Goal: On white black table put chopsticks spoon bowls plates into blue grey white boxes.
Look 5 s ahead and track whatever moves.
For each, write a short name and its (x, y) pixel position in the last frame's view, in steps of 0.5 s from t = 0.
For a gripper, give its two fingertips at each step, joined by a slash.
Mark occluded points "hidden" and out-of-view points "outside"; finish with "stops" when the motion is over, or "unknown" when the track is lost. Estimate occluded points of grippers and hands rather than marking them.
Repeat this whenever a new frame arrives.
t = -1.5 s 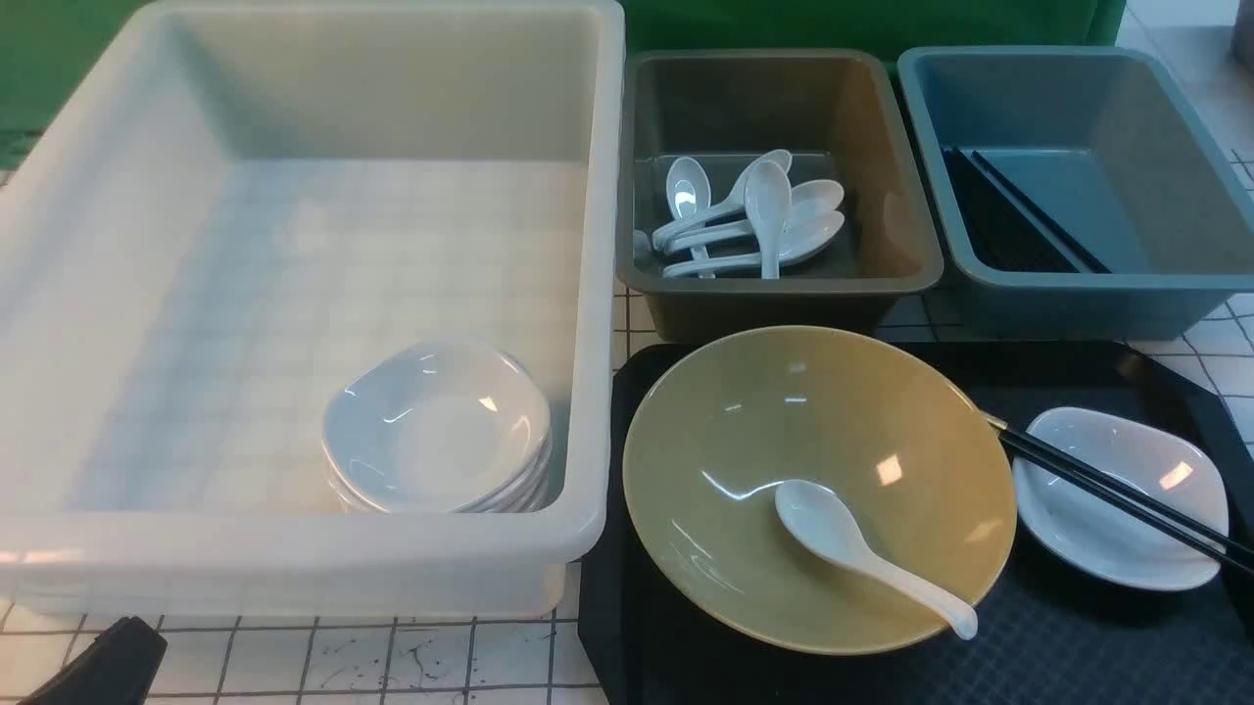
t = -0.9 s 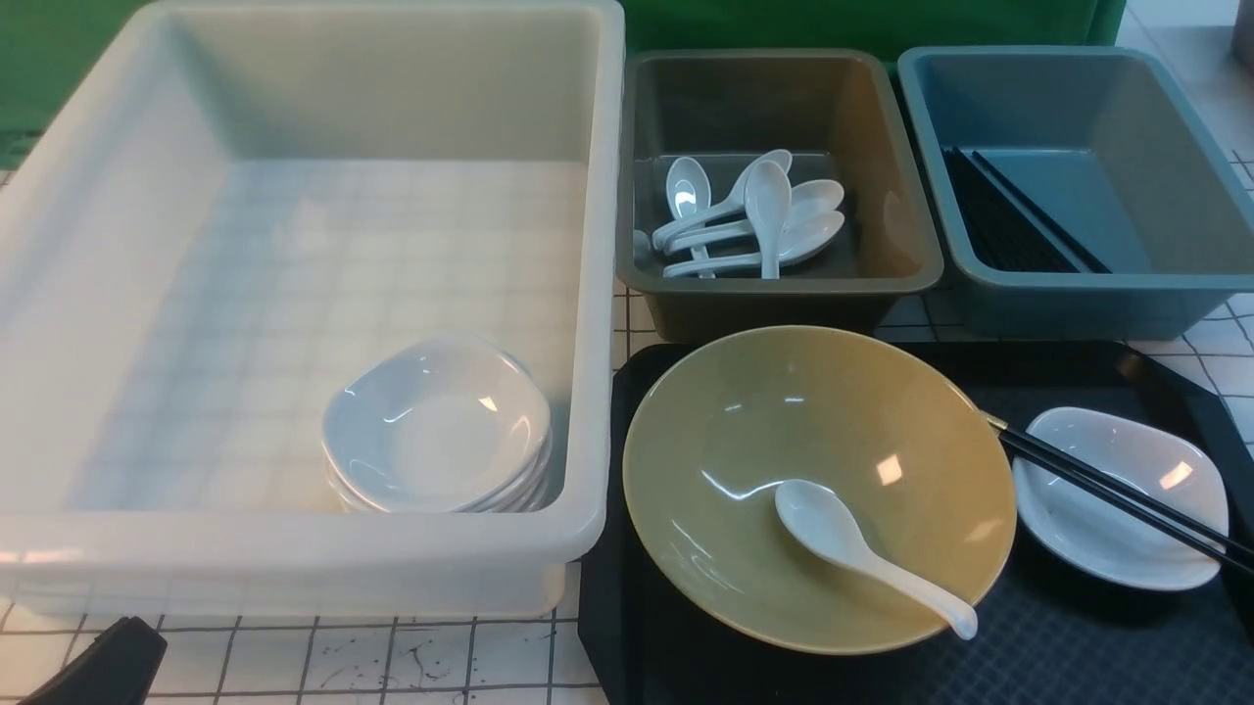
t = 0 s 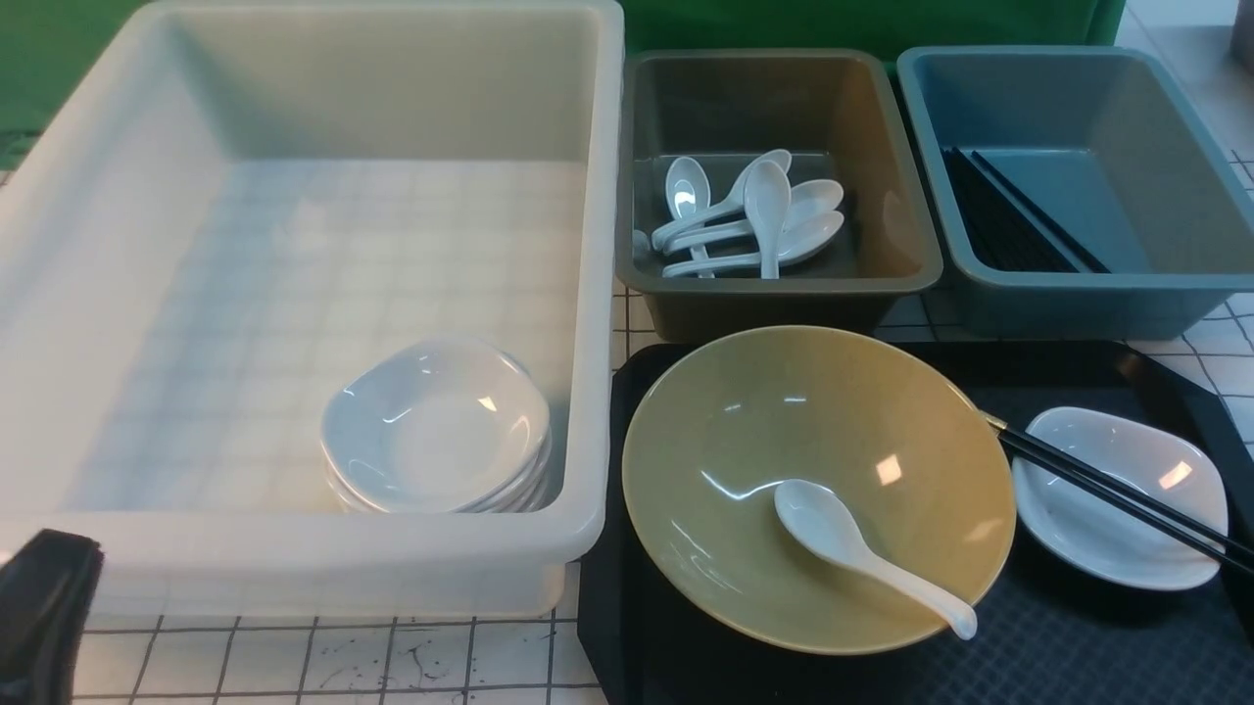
black chopsticks: (1125, 493) (1125, 493) (1125, 493) (1125, 493) (1125, 493) (1125, 493) (1128, 498) (1125, 473) (1107, 328) (1086, 156) (1023, 180)
robot's left gripper: (109, 571)/(109, 571) (73, 504)/(72, 504) (328, 579)/(328, 580) (504, 528)/(504, 528) (474, 555)/(474, 555) (434, 574)/(434, 574) (434, 575)/(435, 575) (434, 575)/(435, 575) (441, 514)/(441, 514) (433, 146)/(433, 146) (464, 229)/(464, 229)
robot's right gripper: outside outside outside (1251, 583)/outside (1221, 488)/(1250, 461) (1121, 480)/(1162, 424) (1107, 495)/(1149, 440) (1135, 482)/(1142, 471) (1219, 389)/(1231, 380) (1130, 75)/(1142, 74) (1058, 110)/(1083, 111)

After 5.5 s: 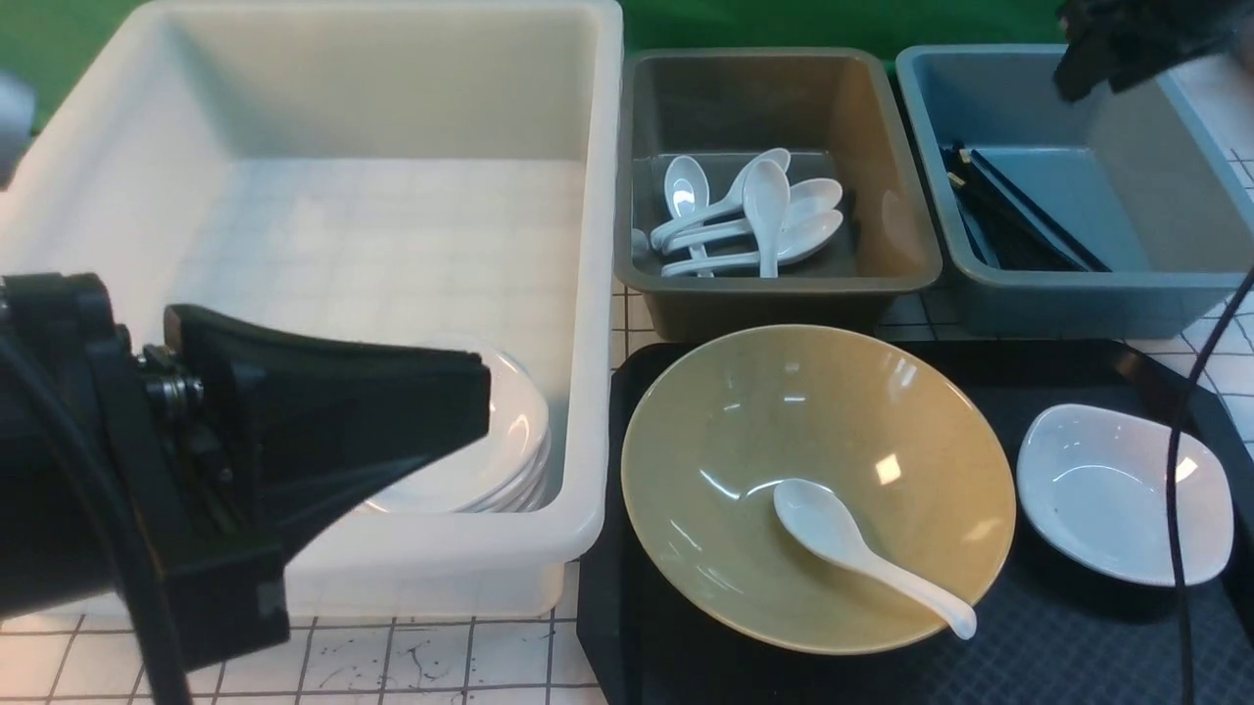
small white dish: (1127, 495) (1127, 495) (1127, 495) (1127, 495) (1131, 462) (823, 400) (515, 338) (404, 365) (425, 406) (433, 423) (433, 423)
robot's left gripper: (467, 426)/(467, 426) (458, 474)/(458, 474) (453, 480)/(453, 480) (453, 481)/(453, 481) (453, 481)/(453, 481) (406, 493)/(406, 493) (62, 450)/(62, 450) outside outside outside (435, 583)/(435, 583)
robot's right gripper: (1110, 62)/(1161, 57) (1163, 229)/(1180, 221) (1127, 494)/(1176, 437) (1042, 519)/(1086, 453) (1070, 486)/(1083, 466) (1201, 436)/(1208, 430) (526, 189)/(528, 176) (396, 320)/(396, 310) (420, 371)/(426, 320) (469, 203)/(506, 122) (1149, 329)/(1161, 313)

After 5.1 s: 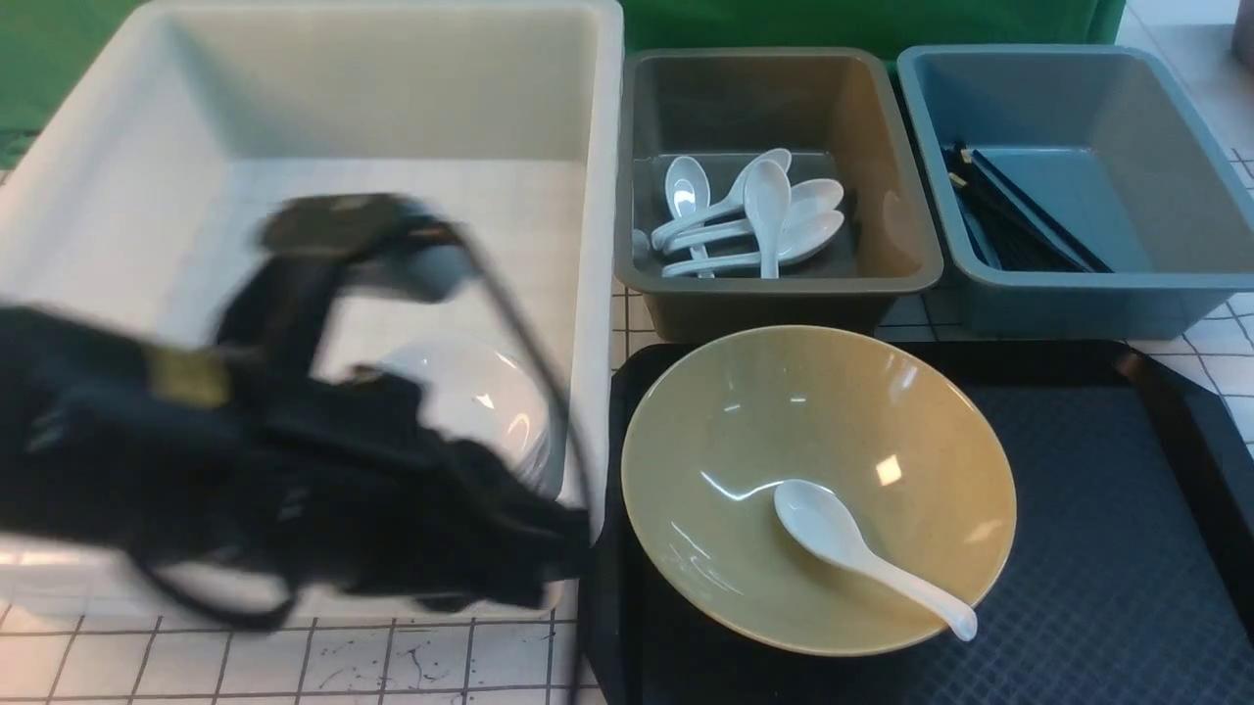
white soup spoon: (862, 550) (862, 550) (862, 550) (874, 549) (883, 538) (847, 472) (759, 241) (716, 113) (748, 206) hidden (754, 225)
large yellow bowl: (819, 490) (819, 490) (819, 490) (822, 491) (831, 488) (839, 478) (839, 478) (839, 478) (839, 478) (839, 478) (846, 495)
robot's left gripper: (537, 583)/(537, 583) (896, 533)/(897, 533) (910, 564)/(910, 564) (866, 564)/(939, 557) (845, 588)/(909, 583) (872, 523)/(878, 523) (760, 240)/(765, 239) (713, 116)/(725, 113) (679, 105)/(756, 81) (836, 275)/(836, 275) (920, 569)/(992, 628)

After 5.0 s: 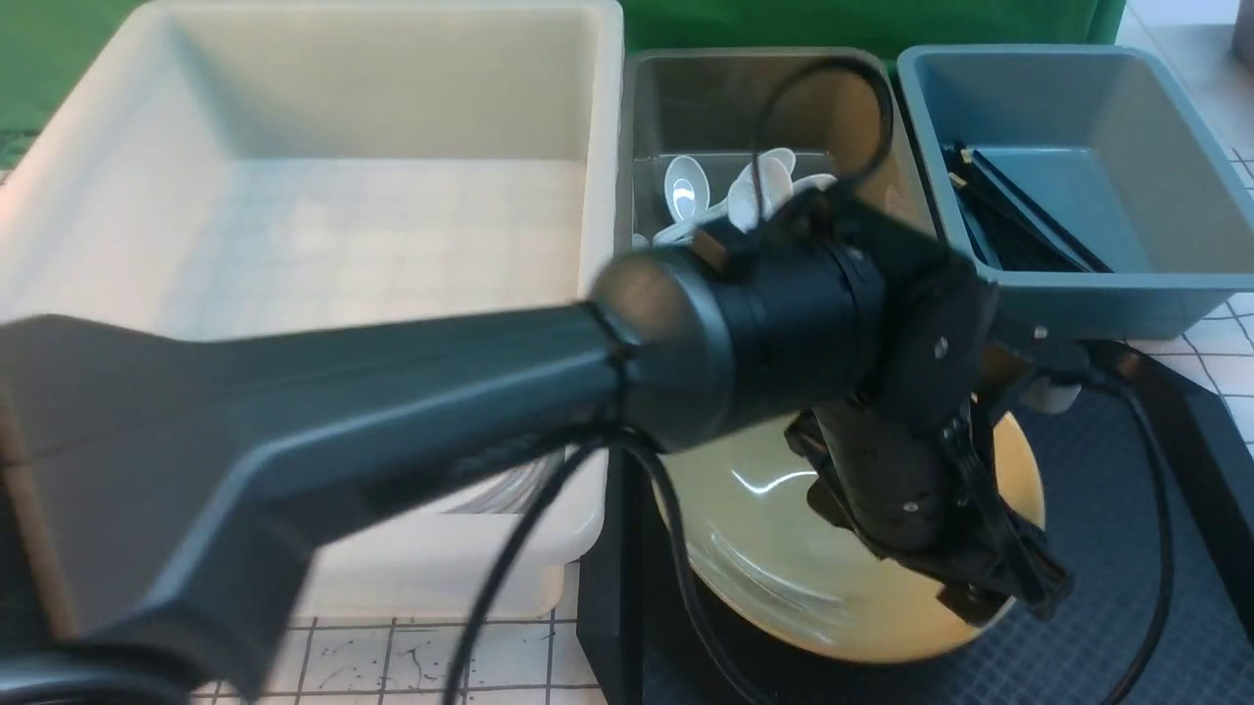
small white dish: (433, 423) hidden hidden hidden (433, 423) (433, 423) (427, 422) (398, 417) stops
large yellow bowl: (846, 495) (841, 490) (828, 476) (814, 461) (743, 403) (424, 263) (165, 315) (177, 303) (186, 300) (196, 298) (207, 296)
large white plastic box: (310, 307) (310, 307) (310, 307) (310, 307) (310, 307) (310, 307) (306, 307) (285, 304) stops
robot's left gripper: (923, 567)/(989, 621) (902, 561)/(935, 594) (994, 558)/(1070, 610) (932, 566)/(973, 607) (1067, 489)/(1071, 493) (442, 132)/(446, 134) (280, 225)/(284, 226) (330, 273)/(333, 274) (302, 273)/(332, 286) (360, 151)/(439, 171) (467, 61)/(468, 61)

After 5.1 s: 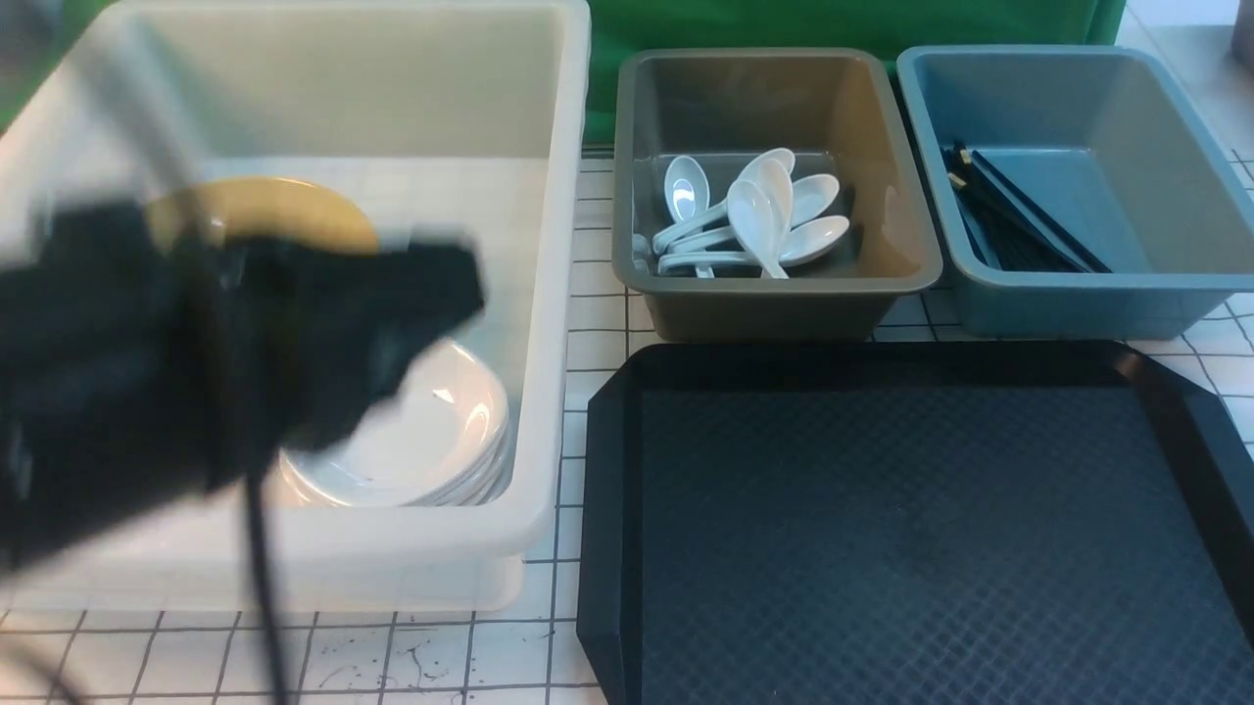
robot's left gripper: (442, 255)/(442, 255) (277, 523)/(277, 523) (244, 531)/(244, 531) (245, 531)/(245, 531) (245, 532)/(245, 532) (245, 532)/(245, 532) (245, 532)/(245, 532) (246, 533)/(246, 533) (307, 627)/(307, 627) (304, 623)/(304, 623) (224, 532)/(225, 532)

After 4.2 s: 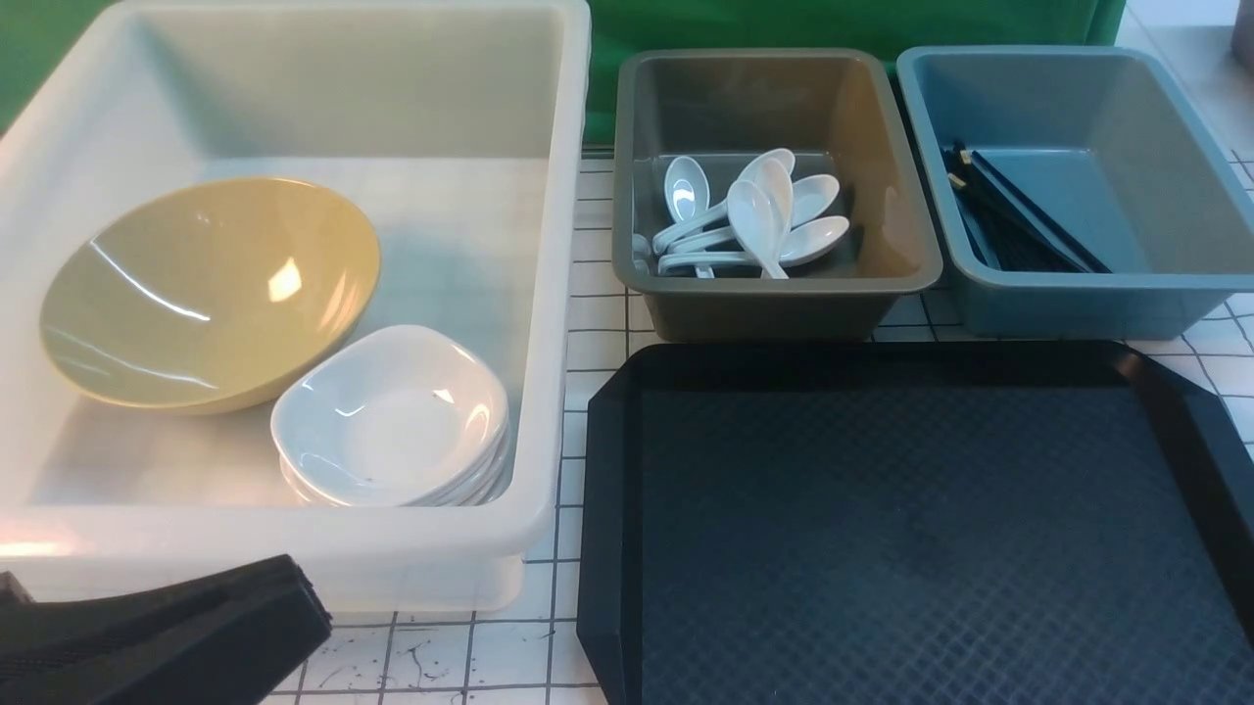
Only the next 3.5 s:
robot's left gripper: (305, 624)/(305, 624) (308, 613)/(308, 613) (148, 506)/(149, 506) (68, 476)/(68, 476) (142, 661)/(142, 661) (146, 673)/(146, 673) stops

